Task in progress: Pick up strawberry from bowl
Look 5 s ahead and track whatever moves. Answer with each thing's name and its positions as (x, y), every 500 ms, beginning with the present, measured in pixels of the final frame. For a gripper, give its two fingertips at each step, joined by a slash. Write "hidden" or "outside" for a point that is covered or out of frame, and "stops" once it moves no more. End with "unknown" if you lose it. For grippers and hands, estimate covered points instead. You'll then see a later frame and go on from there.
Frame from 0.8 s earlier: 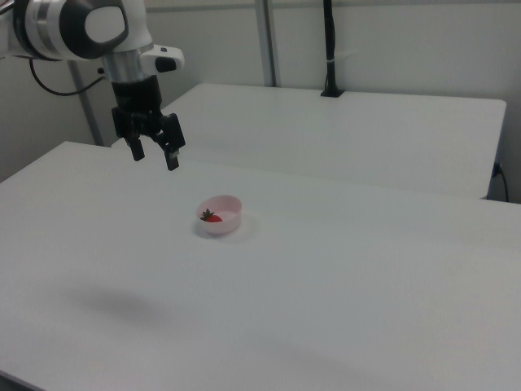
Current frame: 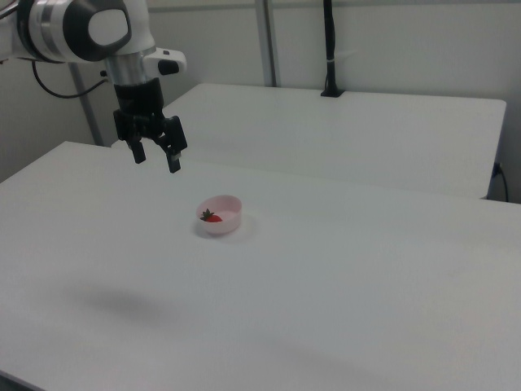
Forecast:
red strawberry: (212, 218) (212, 218) (212, 218) (212, 218) (212, 218) (212, 218) (212, 219) (214, 219) (215, 216) (216, 212) (227, 212)
gripper: (176, 171)/(144, 162) (185, 169)/(154, 161) (198, 173)/(180, 157) (201, 193)/(199, 172) (206, 210)/(210, 194) (211, 214)/(215, 199) (212, 218)/(216, 200) (215, 228)/(218, 211) (218, 231)/(220, 218) (217, 220)/(218, 209) (218, 213)/(215, 204)

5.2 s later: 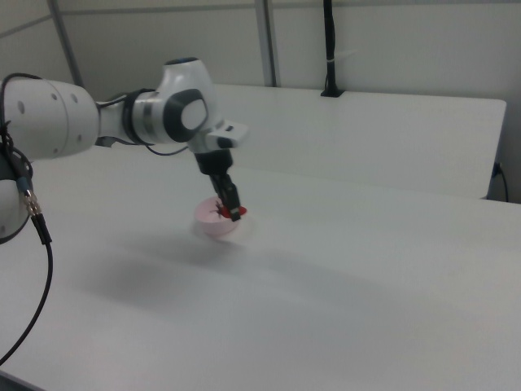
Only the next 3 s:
red strawberry: (232, 212) (261, 234) (290, 255) (317, 276) stops
gripper: (237, 220)/(231, 212) (299, 257)/(287, 250) (326, 282)/(313, 273) (330, 275)/(304, 259) (272, 220)/(245, 210) (201, 175)/(172, 171) unknown

